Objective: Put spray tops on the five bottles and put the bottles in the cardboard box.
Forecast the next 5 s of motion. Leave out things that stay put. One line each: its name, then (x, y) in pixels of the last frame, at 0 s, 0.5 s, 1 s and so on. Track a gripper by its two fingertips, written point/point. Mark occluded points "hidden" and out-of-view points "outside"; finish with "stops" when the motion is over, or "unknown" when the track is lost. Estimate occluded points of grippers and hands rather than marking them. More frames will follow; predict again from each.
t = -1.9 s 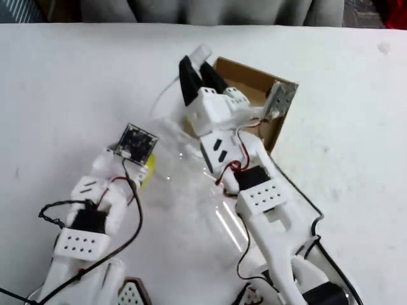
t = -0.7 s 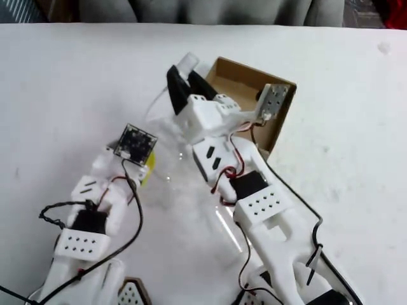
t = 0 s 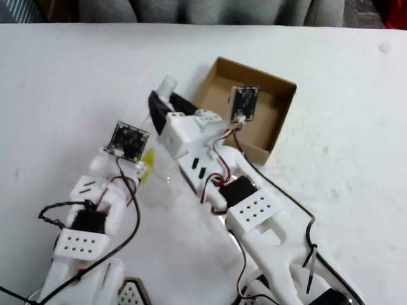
white spray top: (164, 92) (153, 105) (138, 121) (130, 118) (85, 100) (73, 108) (75, 110) (77, 111) (79, 112) (81, 113) (83, 115)
clear plastic bottle: (131, 152) (131, 152) (131, 152) (123, 147) (88, 132) (80, 142) (82, 143) (83, 144) (85, 145) (87, 146) (89, 148)
left gripper: (121, 137)/(152, 149) (121, 137)/(151, 149) (120, 137)/(151, 149) (111, 133)/(142, 141) (75, 120)/(111, 115) (64, 121)/(102, 114) (66, 122)/(103, 116) (68, 124)/(104, 118) (70, 124)/(106, 118) (72, 127)/(108, 121) (75, 130)/(109, 125)
right gripper: (153, 91)/(172, 93) (146, 98)/(165, 100) (150, 97)/(171, 95) (159, 94)/(177, 93) (148, 111)/(154, 110) (186, 81)/(191, 79) (230, 79)/(235, 77) (268, 79)/(274, 77) (284, 84)/(290, 82) (288, 99)/(298, 99) (287, 105)/(299, 106)

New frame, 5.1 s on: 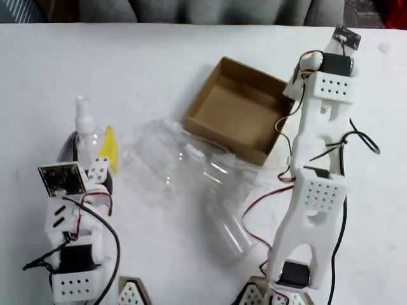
white spray top: (84, 115) (84, 115) (84, 115) (84, 116) (84, 116) (84, 116) (84, 116) (81, 116) (70, 118) (67, 118) (66, 118)
cardboard box: (242, 111) (240, 110) (234, 110) (220, 109) (203, 111) (201, 116) (201, 118) stops
clear plastic bottle: (152, 166) (152, 166) (152, 166) (149, 170) (142, 178) (138, 182) stops
clear plastic bottle: (167, 144) (167, 144) (166, 144) (163, 148) (157, 157) (154, 163) stops
left gripper: (76, 130)/(109, 125) (76, 130)/(109, 125) (76, 131)/(110, 126) (76, 131)/(110, 126) (76, 131)/(110, 126) (76, 131)/(110, 126) (76, 131)/(110, 126) (74, 132)/(108, 125) (68, 135)/(101, 124) stops
right gripper: (286, 105)/(298, 107) (282, 107)/(292, 108) (270, 113)/(280, 114) (256, 117)/(265, 117) (244, 118)/(251, 117) (242, 117)/(250, 116) (243, 112)/(251, 111) (245, 107)/(254, 106) (243, 115)/(251, 114) (224, 143)/(232, 140) (189, 160)/(195, 156)

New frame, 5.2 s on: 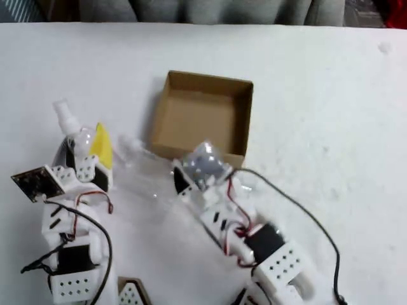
white spray top: (66, 118) (56, 117) (46, 116) (62, 101) (119, 102) (148, 108) (150, 113) (147, 116) (127, 109) stops
clear plastic bottle: (83, 146) (75, 145) (67, 144) (78, 135) (125, 137) (148, 144) (151, 149) (147, 152) (129, 143) stops
left gripper: (67, 136)/(100, 123) (58, 136)/(91, 120) (49, 135)/(83, 118) (64, 125)/(99, 112) (112, 125)/(150, 120) (137, 127)/(177, 129) (139, 129)/(181, 134) (135, 131)/(176, 136) (117, 121)/(155, 123) stops
right gripper: (175, 167)/(180, 163) (157, 176)/(162, 172) (140, 186)/(144, 182) (132, 193)/(137, 189) (132, 203)/(139, 196) (133, 205)/(141, 197) (136, 201)/(143, 192) (142, 197)/(148, 189) (138, 198)/(142, 193) (141, 190)/(145, 185) (140, 188)/(145, 181)

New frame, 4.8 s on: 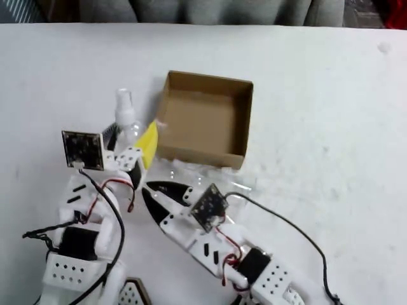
white spray top: (125, 107) (124, 107) (123, 109) (120, 111) (119, 112) (94, 112) (84, 112) (83, 114) (83, 113) (82, 113) (88, 109)
clear plastic bottle: (129, 142) (129, 142) (128, 140) (129, 138) (129, 138) (107, 134) (98, 132) (98, 134) (98, 134) (98, 134) (102, 130)
cardboard box: (202, 119) (202, 119) (202, 119) (202, 119) (202, 119) (202, 119) (202, 119) (201, 120) (196, 124) (193, 126) (193, 126)
clear plastic bottle: (137, 184) (137, 184) (137, 184) (137, 184) (137, 184) (137, 184) (137, 184) (136, 187) (128, 211) (122, 231) (120, 239)
clear plastic bottle: (153, 166) (153, 166) (153, 166) (153, 166) (153, 166) (153, 166) (153, 166) (152, 167) (148, 176) (146, 181) (146, 181)
clear plastic bottle: (222, 186) (222, 186) (222, 186) (222, 186) (222, 186) (222, 186) (222, 186) (222, 187) (219, 193) (217, 198) (216, 199)
clear plastic bottle: (226, 232) hidden hidden hidden hidden (226, 232) (226, 232) (226, 232) (224, 236) (221, 239) (219, 241)
left gripper: (116, 121)/(155, 121) (116, 121)/(155, 121) (115, 122)/(154, 120) (113, 121)/(153, 118) (113, 121)/(153, 118) (88, 121)/(128, 112) (77, 122)/(118, 110) (78, 125)/(116, 113) (78, 125)/(116, 113) (77, 124)/(116, 112) (82, 119)/(121, 109)
right gripper: (142, 187)/(146, 182) (135, 190)/(142, 180) (132, 182)/(139, 171) (135, 173)/(144, 165) (136, 172)/(144, 163) (174, 144)/(179, 141) (218, 130)/(223, 126) (230, 138)/(240, 135) stops

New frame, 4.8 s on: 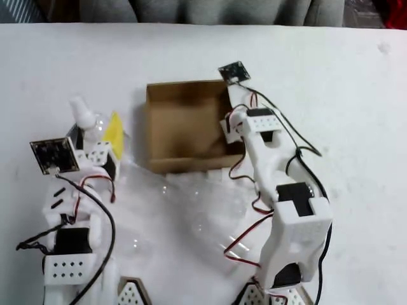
white spray top: (82, 112) (97, 104) (106, 85) (117, 81) (126, 72) (144, 61) (152, 59) (155, 58) (155, 58) (156, 61) (161, 63)
clear plastic bottle: (97, 133) (110, 125) (117, 109) (127, 104) (135, 95) (148, 86) (155, 84) (157, 83) (157, 84) (158, 87) (159, 90)
left gripper: (76, 123)/(115, 111) (90, 113)/(130, 105) (100, 97)/(139, 90) (111, 91)/(150, 86) (118, 82)/(156, 78) (134, 74)/(168, 73) (141, 72)/(173, 71) (144, 71)/(175, 70) (144, 71)/(175, 70) (146, 73)/(176, 73) (149, 75)/(178, 78)

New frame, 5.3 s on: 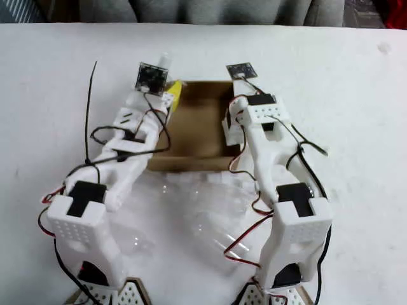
white spray top: (164, 64) (158, 64) (156, 63) (156, 62) (157, 62) (160, 64) stops
left gripper: (150, 75)/(180, 80) (147, 75)/(177, 77) (146, 74)/(176, 76) (145, 74)/(176, 76) (143, 75)/(179, 78) (142, 77)/(179, 81) (138, 82)/(177, 88) (132, 92)/(173, 100) (121, 125)/(163, 134) (115, 164)/(157, 178) (118, 170)/(153, 186)
right gripper: (231, 133)/(240, 131) (231, 133)/(240, 131) (231, 133)/(240, 131) (231, 133)/(240, 131) (231, 133)/(240, 131) (231, 133)/(240, 131) (231, 133)/(240, 131) (232, 133)/(241, 131) (235, 133)/(244, 130) (237, 135)/(247, 132) (247, 143)/(259, 142)

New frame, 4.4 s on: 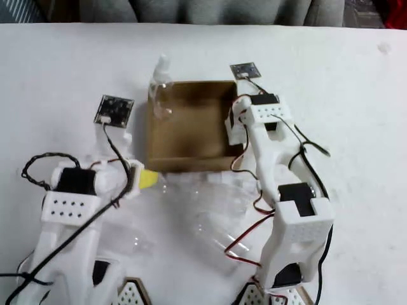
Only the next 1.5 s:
left gripper: (114, 163)/(158, 176) (117, 169)/(154, 184) (120, 174)/(150, 192) (122, 179)/(147, 200)
right gripper: (235, 133)/(244, 130) (245, 142)/(257, 140) (256, 151)/(270, 149) (266, 159)/(282, 159)

